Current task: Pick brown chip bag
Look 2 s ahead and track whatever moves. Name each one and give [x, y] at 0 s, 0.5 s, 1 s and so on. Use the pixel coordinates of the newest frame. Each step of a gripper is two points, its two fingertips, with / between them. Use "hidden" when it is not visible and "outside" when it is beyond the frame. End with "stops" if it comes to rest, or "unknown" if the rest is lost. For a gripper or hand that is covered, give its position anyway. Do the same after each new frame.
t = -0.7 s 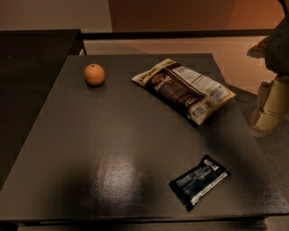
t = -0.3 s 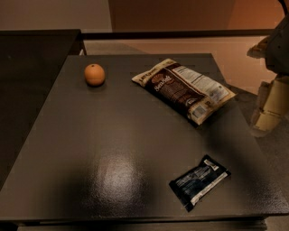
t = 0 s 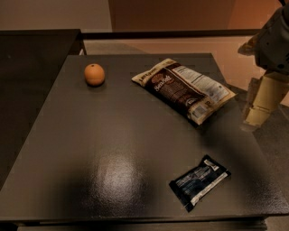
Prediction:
robot gripper: [247, 129]/[238, 51] [218, 119]/[213, 49] [192, 112]/[190, 48] [171, 106]/[171, 47] [158, 103]/[161, 47]

